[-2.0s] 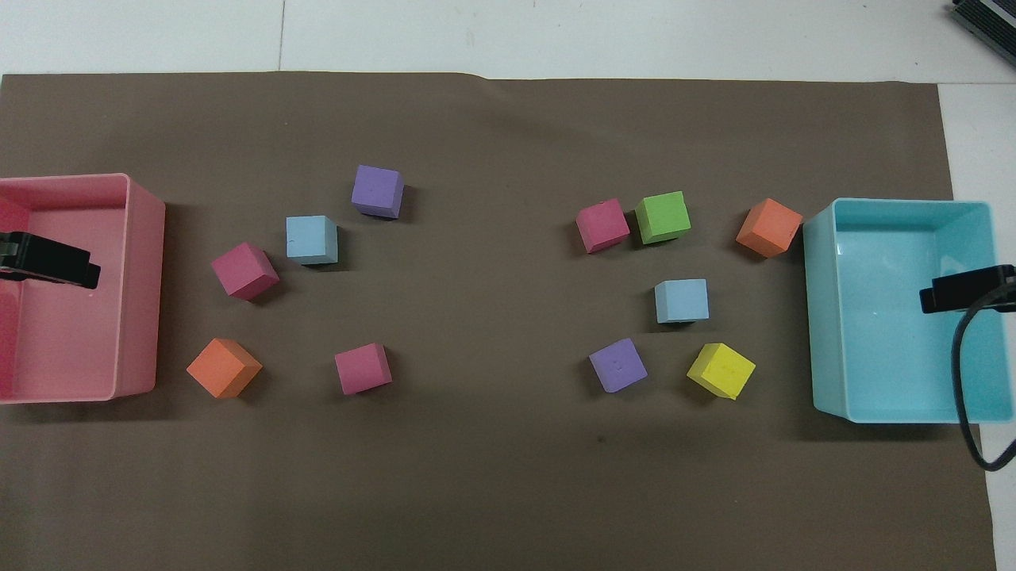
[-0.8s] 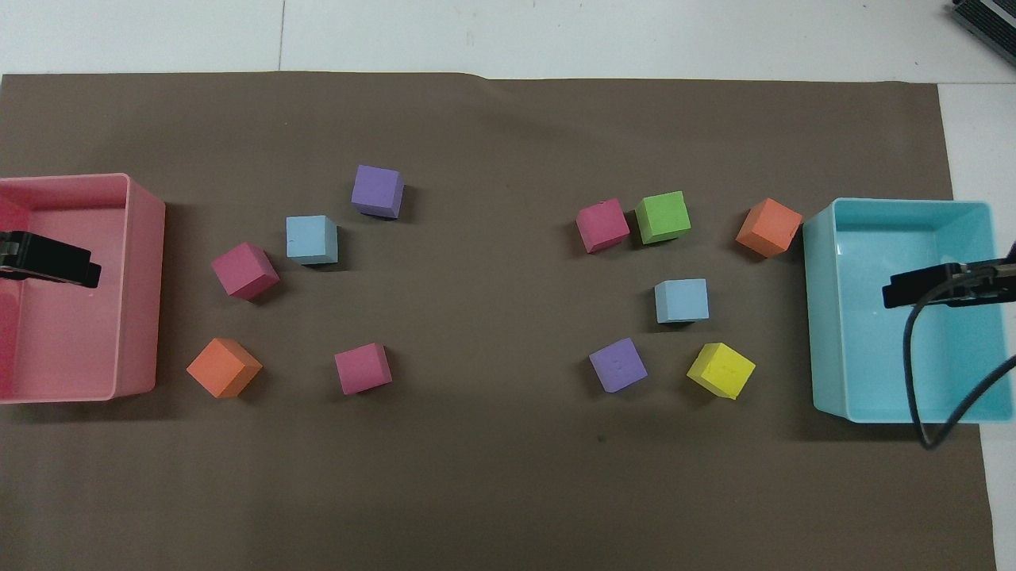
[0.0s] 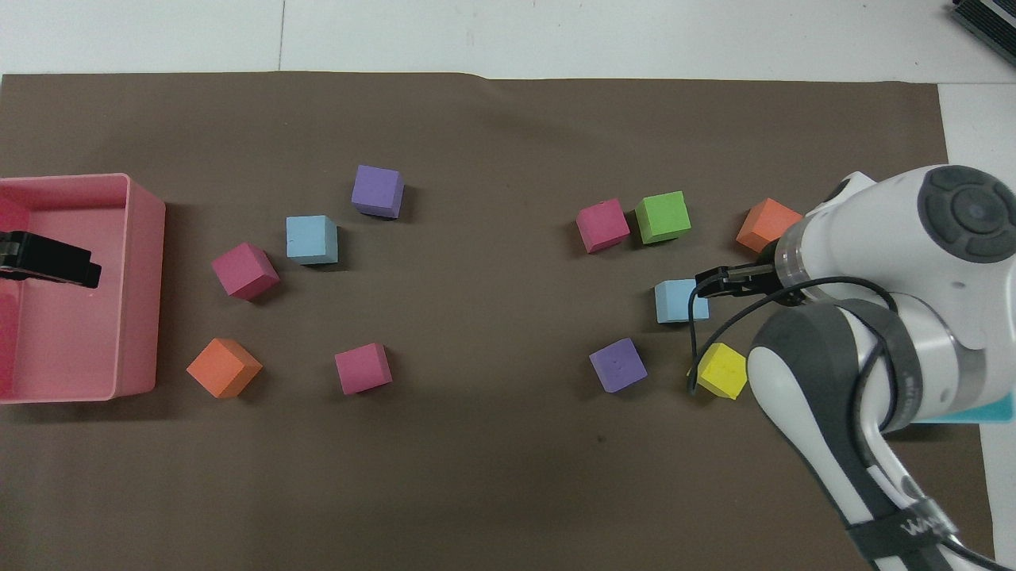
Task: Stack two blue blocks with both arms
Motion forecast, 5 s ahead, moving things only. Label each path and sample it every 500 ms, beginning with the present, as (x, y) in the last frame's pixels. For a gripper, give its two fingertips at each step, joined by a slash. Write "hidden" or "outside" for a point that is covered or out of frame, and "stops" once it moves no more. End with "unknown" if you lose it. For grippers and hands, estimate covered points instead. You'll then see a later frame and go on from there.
light blue block: (681, 300) (681, 300) (681, 300) (681, 300) (681, 298) (684, 285) (708, 268) (689, 255) (602, 255) hidden hidden
robot's right gripper: (778, 282)/(711, 287) (729, 285)/(670, 292) (718, 299)/(663, 305) (713, 305)/(659, 311) (699, 307)/(664, 310) (699, 292)/(664, 294) (736, 284)/(695, 286) (714, 270)/(672, 272) (616, 269)/(575, 269) (535, 276)/(497, 274) (514, 282)/(477, 281)

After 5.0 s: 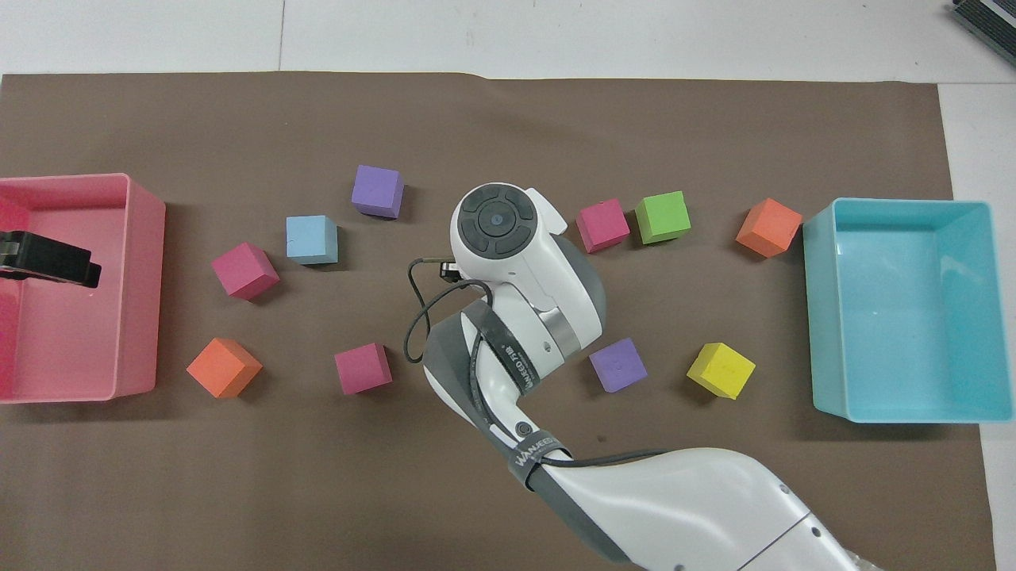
robot's left gripper: (95, 275)/(2, 268) (95, 275)/(2, 268) (95, 275)/(2, 268) (95, 275)/(2, 269) (94, 275)/(1, 269) (93, 267)/outside (114, 233)/(24, 229) (210, 183)/(134, 181) (302, 196)/(239, 196) (327, 214)/(268, 214) (339, 232)/(283, 232)
robot's right gripper: (515, 279)/(478, 278) (515, 298)/(479, 301) (520, 305)/(485, 310) (516, 309)/(481, 313) (517, 311)/(482, 315) (527, 302)/(471, 308) (571, 277)/(509, 279) (610, 269)/(556, 275) (576, 292)/(550, 292) (557, 294)/(557, 294) (550, 291)/(549, 291)

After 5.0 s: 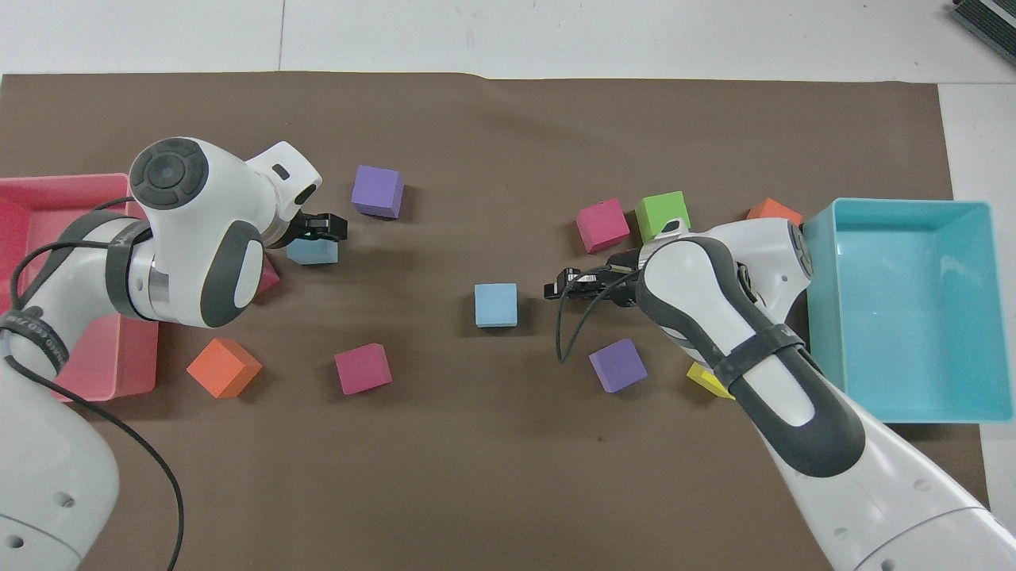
light blue block: (311, 239) (313, 239) (322, 241) (367, 252) (417, 265) hidden hidden hidden hidden hidden hidden
robot's left gripper: (336, 231)/(280, 231) (342, 241)/(295, 240) (335, 242)/(301, 242) (390, 251)/(354, 253) (469, 268)/(433, 268) (506, 282)/(471, 281) (517, 299)/(482, 297) stops

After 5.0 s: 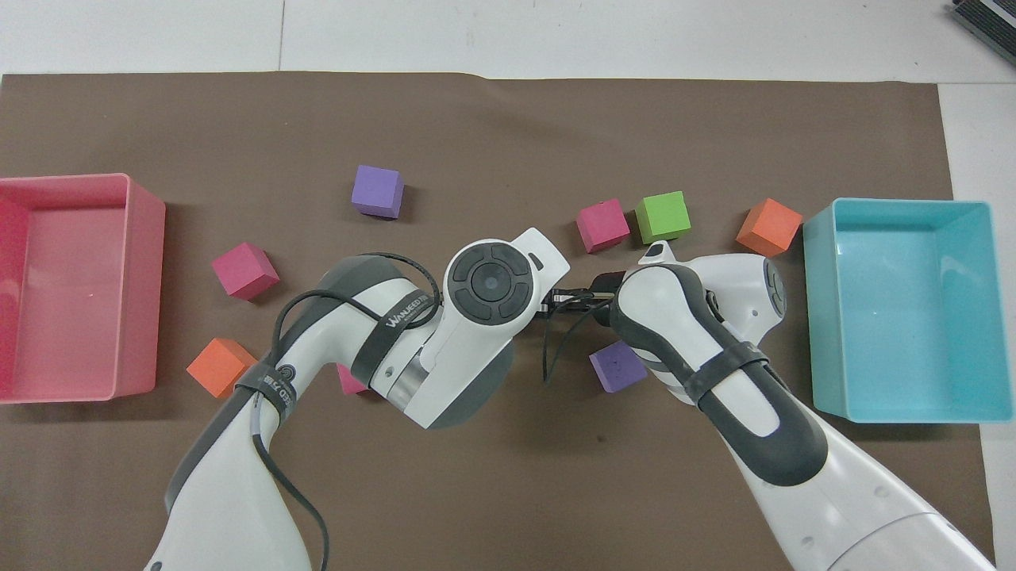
robot's left gripper: (516, 306)/(481, 304) (517, 305)/(481, 303) (529, 302)/(470, 300) (482, 288)/(415, 287) (349, 295)/(277, 288) (237, 236)/(156, 229) (139, 235)/(46, 228) (136, 241)/(42, 234) (136, 245)/(42, 239) (117, 252)/(25, 249) (114, 251)/(22, 248)
robot's right gripper: (539, 304)/(539, 304) (539, 304)/(539, 304) (539, 304)/(539, 304) (539, 304)/(539, 304) (545, 292)/(545, 292) (590, 279)/(560, 272) (684, 285)/(627, 280) (797, 270)/(732, 264) (924, 279)/(852, 263) (978, 282)/(893, 268) outside/(928, 266)

